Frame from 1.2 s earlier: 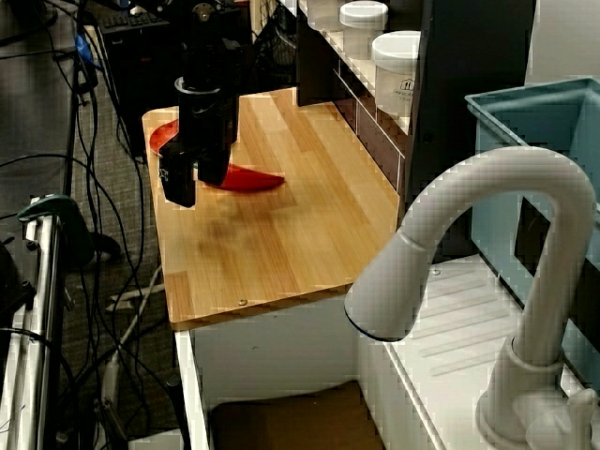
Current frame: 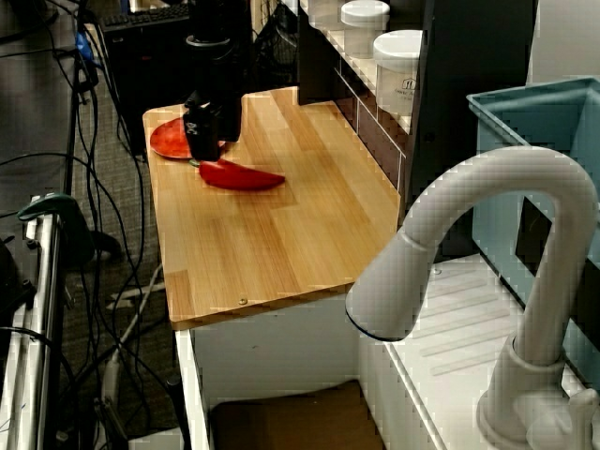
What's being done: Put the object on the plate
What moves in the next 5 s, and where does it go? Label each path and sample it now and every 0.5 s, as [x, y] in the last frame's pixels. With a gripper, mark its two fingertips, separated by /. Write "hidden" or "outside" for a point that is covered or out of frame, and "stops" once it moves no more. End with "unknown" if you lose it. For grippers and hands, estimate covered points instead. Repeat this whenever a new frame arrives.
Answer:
red chili pepper: [238, 177] [238, 177] [238, 177] [235, 177] [224, 150] [212, 117] [204, 98] [199, 103] [195, 107] [193, 121] [192, 128]
black robot gripper: [206, 158]/[229, 140] [224, 175]/[242, 155] [229, 184]/[246, 162] [226, 191]/[241, 171] [217, 164]/[230, 147] [208, 129]/[219, 113] [201, 110]/[211, 95] [196, 114]/[206, 99] [191, 119]/[202, 104] [187, 134]/[199, 115] [183, 141]/[198, 120]

